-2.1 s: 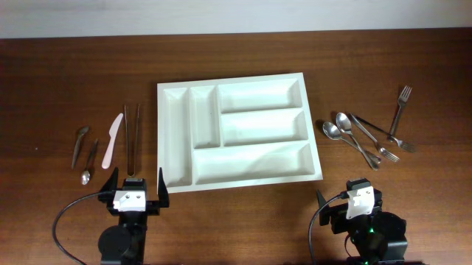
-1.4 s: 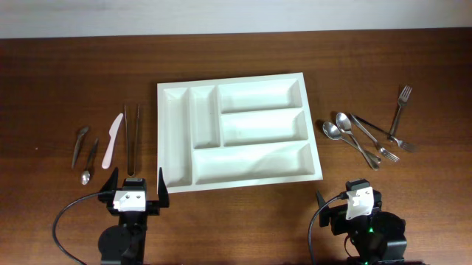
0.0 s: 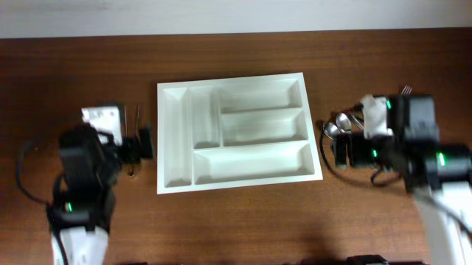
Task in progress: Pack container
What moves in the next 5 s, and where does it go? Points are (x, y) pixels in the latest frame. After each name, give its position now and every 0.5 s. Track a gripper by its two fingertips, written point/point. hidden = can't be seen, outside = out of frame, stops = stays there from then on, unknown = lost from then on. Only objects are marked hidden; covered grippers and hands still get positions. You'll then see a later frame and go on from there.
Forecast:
large steel spoon: (350, 142) (350, 142) (350, 142) (350, 142) (350, 143) (349, 143) (349, 143) (351, 142) (356, 140) (356, 136) (355, 130)
large steel spoon: (355, 138) (355, 138) (355, 138) (355, 138) (355, 138) (356, 138) (357, 139) (364, 140) (375, 142) stops
steel fork: (377, 141) (377, 141) (377, 141) (377, 141) (377, 141) (377, 141) (377, 141) (379, 139) (383, 135) stops
robot's left gripper: (104, 124)/(145, 122) (94, 124)/(131, 118) (96, 137)/(132, 129) stops
robot's right gripper: (332, 144)/(372, 138) (357, 126)/(392, 132) (354, 126)/(383, 131) (344, 139)/(366, 136) (336, 147)/(354, 142) (336, 144)/(353, 139) (336, 146)/(350, 142) (343, 143)/(355, 141) (357, 146)/(368, 146) (344, 145)/(354, 144) (347, 142)/(348, 141)

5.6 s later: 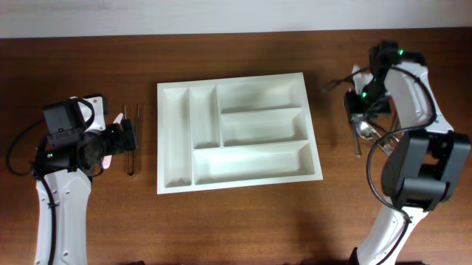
large steel spoon: (354, 124) hidden hidden hidden hidden (260, 103) stops
robot's right gripper: (352, 120)/(352, 120) (289, 85)/(289, 85) (266, 84)/(266, 84) (262, 103)/(264, 92) (302, 77)/(318, 68) (361, 107)/(379, 109) (360, 130)/(374, 130) (349, 131)/(362, 131) (352, 132)/(363, 132) (360, 134)/(368, 134) (364, 130)/(372, 130)

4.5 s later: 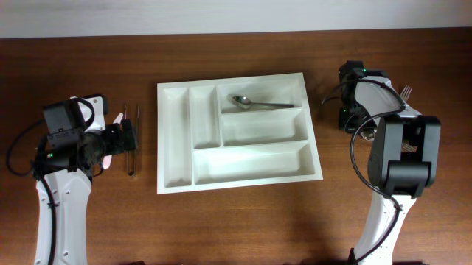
large steel spoon: (383, 145) (385, 145) (387, 145) hidden hidden hidden hidden (260, 99) stops
robot's right gripper: (360, 134)/(368, 134) (364, 130)/(372, 130) (370, 128)/(372, 128) (370, 132)/(370, 132) (337, 98)/(337, 98) (256, 83)/(256, 83) (240, 90)/(245, 85) (266, 64)/(288, 53) (386, 87)/(406, 88) (365, 110)/(380, 107) (360, 114)/(366, 113)

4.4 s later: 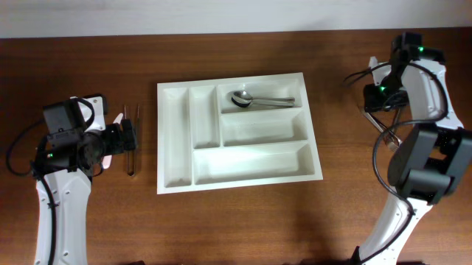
steel fork: (384, 133) (379, 132) (373, 132) (367, 131) (369, 119) (358, 96) (260, 116) (263, 127) stops
steel fork: (391, 134) (388, 138) (385, 143) (382, 147) stops
robot's right gripper: (367, 109)/(382, 107) (360, 114)/(369, 112) (360, 115)/(360, 115) (360, 121)/(360, 121) (366, 111)/(366, 111) (344, 77)/(344, 77) (236, 114)/(236, 113) (246, 126)/(245, 117) (275, 84)/(289, 70) (366, 101)/(390, 101) (375, 134)/(393, 130)

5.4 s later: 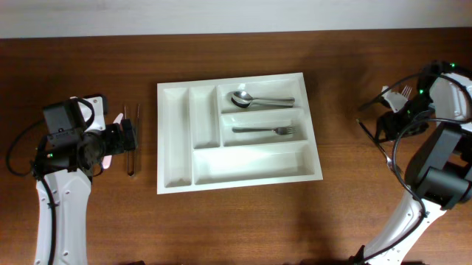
steel fork: (381, 148) (381, 148) (382, 148) (369, 146) (333, 99) (308, 103) (285, 120) (262, 136) stops
robot's right gripper: (376, 141)/(393, 137) (374, 147)/(387, 145) (379, 151)/(384, 150) (367, 152)/(367, 152) (337, 90)/(337, 90) (264, 124)/(264, 123) (272, 123)/(272, 121) (271, 111)/(273, 102) (384, 58)/(401, 63) (403, 93)/(415, 103) (398, 101)/(409, 110)

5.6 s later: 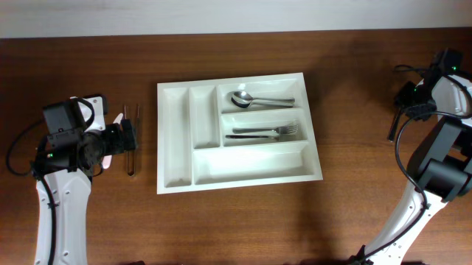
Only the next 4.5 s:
steel fork with wide handle: (399, 113) (399, 115) (391, 114) (349, 100) (306, 93) (260, 118) (254, 126) stops
robot's left gripper: (95, 137)/(132, 129) (95, 137)/(132, 129) (95, 137)/(132, 129) (95, 137)/(132, 129) (95, 137)/(132, 129) (95, 137)/(132, 129) (95, 137)/(132, 129) (97, 136)/(134, 129) (100, 163)/(137, 152) (103, 159)/(131, 151)
robot's right gripper: (398, 106)/(407, 112) (398, 109)/(404, 114) (399, 120)/(399, 120) (388, 100)/(389, 100) (287, 97)/(287, 97) (264, 119)/(264, 119) (261, 107)/(264, 95) (325, 30)/(367, 20) (420, 53)/(453, 76) (434, 55)/(465, 81)

